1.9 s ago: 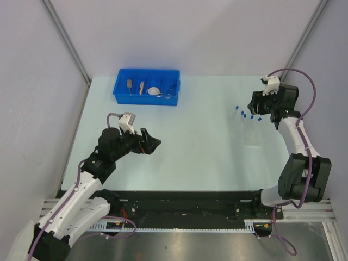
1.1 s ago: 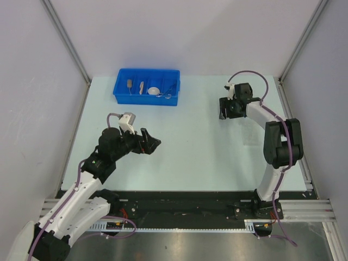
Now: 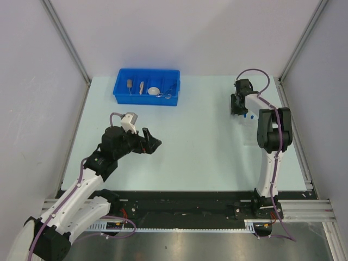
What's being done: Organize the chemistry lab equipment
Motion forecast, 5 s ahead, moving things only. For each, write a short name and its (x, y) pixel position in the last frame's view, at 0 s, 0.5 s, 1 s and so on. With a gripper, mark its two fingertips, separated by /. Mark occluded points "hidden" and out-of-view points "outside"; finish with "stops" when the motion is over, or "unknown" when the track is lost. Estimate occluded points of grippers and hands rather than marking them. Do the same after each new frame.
blue-capped test tube: (235, 113) (235, 113) (203, 116) (187, 128) (186, 129) (186, 130) (179, 140) (181, 151) (183, 158) (183, 158) (194, 148)
robot's left gripper: (145, 139)/(160, 141) (149, 139)/(163, 141) (166, 140)/(172, 136) (181, 131)/(183, 128) (184, 129)/(186, 127) (186, 127)/(187, 127) (182, 137)/(183, 137) (184, 154)/(184, 155) (185, 155)/(186, 156) (185, 155)/(186, 156) (176, 141)/(184, 151)
robot's right gripper: (234, 114)/(239, 114) (230, 115)/(232, 115) (204, 118)/(205, 118) (188, 131)/(188, 130) (187, 131)/(187, 131) (186, 132)/(187, 132) (193, 148)/(195, 135) (185, 152)/(185, 145) (183, 150)/(183, 148) (182, 151)/(182, 150) (193, 140)/(193, 140)

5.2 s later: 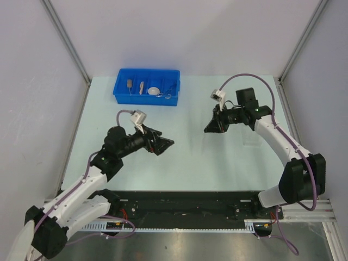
blue-capped test tube: (203, 140) (230, 128) (247, 121) (250, 119) (248, 123) (248, 124) (247, 125) stops
robot's left gripper: (162, 133)/(173, 140) (143, 134)/(158, 136) (130, 130)/(147, 134) (127, 131)/(145, 135) stops
robot's right gripper: (204, 130)/(205, 129) (237, 115)/(238, 114) (250, 109)/(251, 108) (252, 109)/(254, 108) (251, 114)/(252, 113) (250, 114)/(252, 114) (249, 116)/(251, 116) (248, 120)/(250, 120) (246, 116)/(254, 113) (221, 133)/(227, 129) (230, 130)/(242, 127)

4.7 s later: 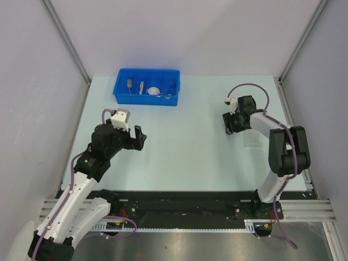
blue-capped test tube: hidden hidden (240, 119) (229, 123) (209, 126) (196, 125) (195, 126) (192, 131) (188, 148) (188, 153) (189, 154)
robot's left gripper: (127, 131)/(145, 135) (127, 131)/(145, 135) (126, 131)/(145, 135) (133, 131)/(150, 135) (170, 141)/(176, 138) (185, 127)/(189, 124) (195, 123)/(196, 122) (195, 127)/(196, 127) (191, 147)/(192, 148) (192, 151)/(193, 151) (192, 150)/(194, 153)
robot's right gripper: (227, 132)/(236, 129) (233, 128)/(246, 126) (236, 121)/(243, 120) (235, 123)/(236, 123) (208, 127)/(209, 126) (198, 128)/(199, 128) (196, 129)/(196, 129) (196, 139)/(198, 134) (198, 142)/(199, 135) (189, 147)/(189, 144) (189, 146)/(189, 146)

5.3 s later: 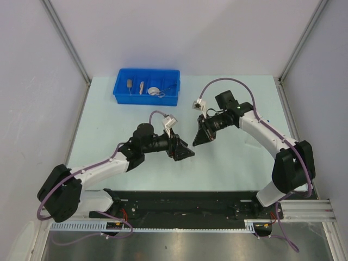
blue-capped test tube: (191, 153) (237, 126) (256, 123) (258, 123) (258, 125) (257, 128) stops
robot's left gripper: (188, 145)/(194, 153) (143, 121)/(159, 126) (132, 128)/(149, 134) (131, 129)/(149, 134) (130, 129)/(148, 134) (130, 129)/(148, 134) (130, 129)/(148, 134) (124, 119)/(140, 120) (112, 111)/(131, 114) (107, 117)/(127, 120) (113, 128)/(131, 130)
robot's right gripper: (194, 144)/(194, 143) (238, 119)/(239, 118) (262, 114)/(263, 113) (261, 115)/(263, 115) (262, 116)/(263, 116) (260, 120)/(262, 120) (259, 118)/(268, 117) (266, 106)/(286, 105) (284, 89)/(308, 94) (282, 97)/(307, 102) (259, 131)/(278, 135)

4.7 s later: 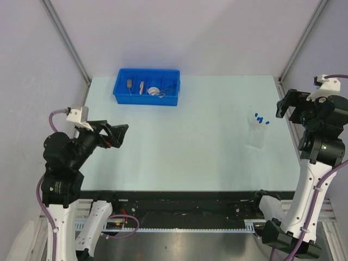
blue-capped test tube: (253, 127) (253, 127) (253, 127) (253, 127) (252, 125) (248, 122) (234, 110) (201, 98) (193, 92) stops
blue-capped test tube: (256, 129) (256, 129) (256, 129) (256, 129) (255, 127) (251, 124) (237, 112) (204, 99) (196, 93) stops
clear test tube rack: (256, 135) (256, 135) (255, 133) (254, 132) (254, 131) (251, 128) (237, 117) (206, 103) (197, 97) stops
robot's left gripper: (108, 120)/(127, 123) (115, 130)/(133, 132) (119, 131)/(136, 132) (119, 129)/(136, 130) stops
robot's right gripper: (279, 102)/(303, 106) (254, 137)/(272, 142) (250, 133)/(268, 138) (248, 128)/(265, 134) (246, 126)/(263, 132) (246, 132)/(260, 135) (231, 121)/(246, 121) (197, 107)/(210, 107) (190, 100)/(203, 100) (190, 102)/(205, 101) (193, 99)/(209, 97)

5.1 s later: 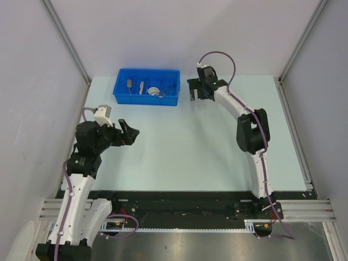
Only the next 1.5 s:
robot's left gripper: (122, 130)/(138, 130) (112, 117)/(130, 118) (106, 119)/(125, 120) (106, 122)/(125, 123)
robot's right gripper: (194, 98)/(210, 96) (233, 80)/(254, 77) (271, 83)/(297, 85) (273, 92)/(299, 93)

